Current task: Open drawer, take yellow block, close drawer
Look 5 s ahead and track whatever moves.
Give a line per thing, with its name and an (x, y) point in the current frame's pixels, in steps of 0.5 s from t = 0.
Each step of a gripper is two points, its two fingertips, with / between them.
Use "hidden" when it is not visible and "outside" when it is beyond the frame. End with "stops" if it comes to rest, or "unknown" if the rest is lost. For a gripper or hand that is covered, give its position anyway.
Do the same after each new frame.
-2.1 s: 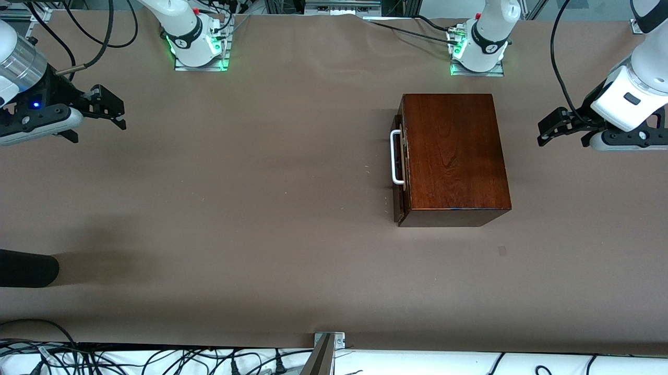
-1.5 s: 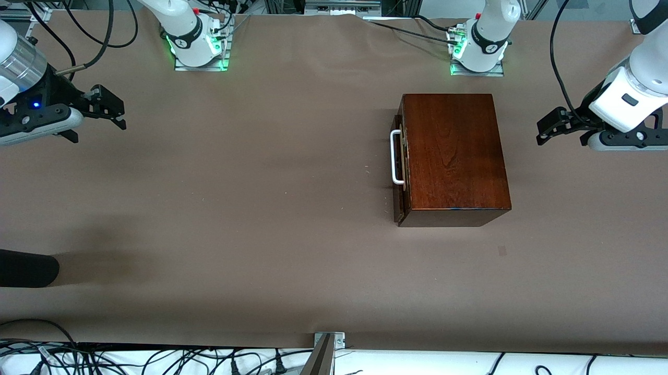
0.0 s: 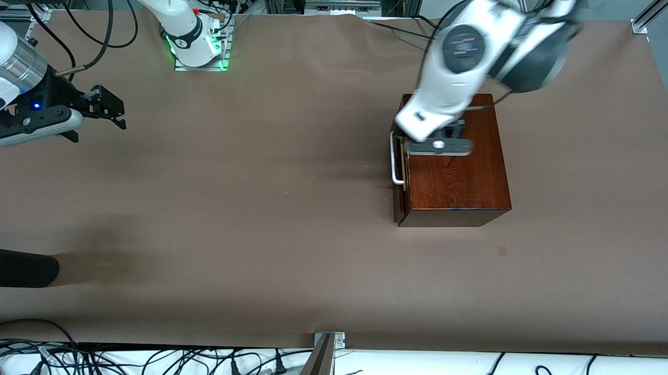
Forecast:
yellow block: hidden hidden hidden hidden hidden (404, 148) (394, 148) (383, 148) stops
wooden drawer with white handle: (446, 157) (446, 157) (446, 157) (444, 157) (436, 157) (428, 157) (418, 157) (407, 157) stops
robot's left gripper: (406, 136)/(442, 137) (369, 144)/(400, 140) (369, 149)/(399, 144) (367, 153)/(396, 149) (364, 155)/(391, 151) (349, 157)/(377, 155) (328, 156)/(356, 153) (326, 155)/(354, 153) (332, 153)/(360, 150) (337, 150)/(366, 148) (365, 139)/(401, 136)

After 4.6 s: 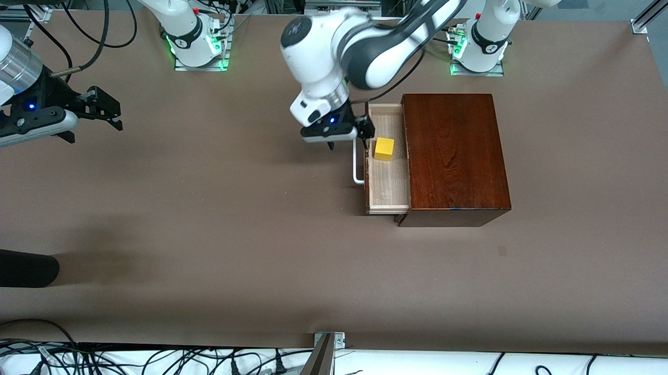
robot's left gripper: (338, 144)/(369, 142) (384, 145)/(422, 142) (485, 153)/(527, 157) (539, 150)/(580, 150) (543, 143)/(584, 142) (551, 144)/(592, 143) (548, 143)/(589, 143) (546, 143)/(587, 143) stops
robot's right gripper: (76, 139)/(119, 128) (87, 148)/(130, 136) (109, 160)/(150, 146) (182, 149)/(214, 127) (300, 120)/(317, 91) (369, 134)/(377, 106) (381, 144)/(385, 118) (383, 153)/(386, 128) (382, 161)/(385, 136) (381, 160)/(382, 144) (386, 158)/(388, 143)

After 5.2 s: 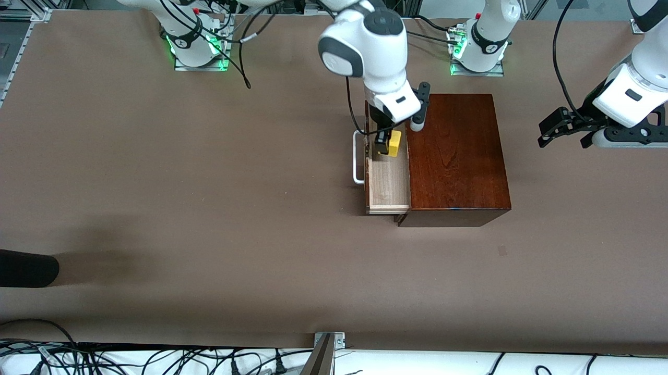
yellow block: (389, 143) (333, 172) (232, 203) (217, 196) (203, 189) (191, 183) stops
wooden drawer with white handle: (407, 157) (407, 157) (407, 157) (407, 157) (407, 157) (407, 157) (417, 157) (435, 157) (446, 157) stops
robot's left gripper: (543, 141)/(583, 141) (534, 136)/(576, 137) (485, 112)/(524, 125) (398, 101)/(416, 131) (342, 117)/(347, 147) (344, 136)/(340, 163) (362, 140)/(360, 168) (380, 141)/(379, 169) (390, 142)/(391, 171) (381, 139)/(382, 169) (442, 147)/(457, 182)
robot's right gripper: (384, 154)/(388, 139) (322, 180)/(336, 164) (213, 205)/(231, 194) (184, 203)/(201, 196) (182, 187)/(198, 183) (183, 184)/(198, 182) (153, 193)/(184, 188) (100, 162)/(142, 153) (80, 144)/(124, 135) stops

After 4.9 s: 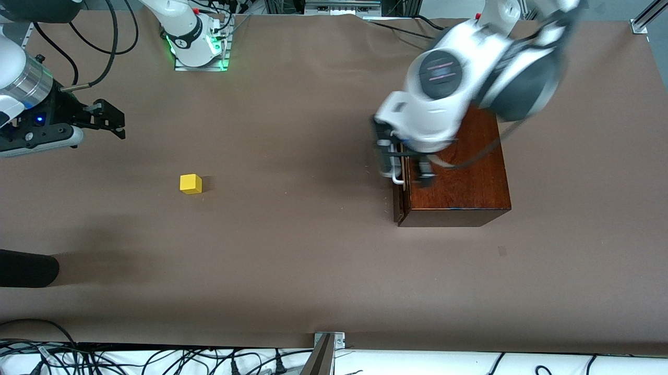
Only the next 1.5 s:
robot's left gripper: (410, 147)/(419, 180) (510, 166)/(538, 200) (532, 150)/(573, 170) (552, 137)/(597, 142)

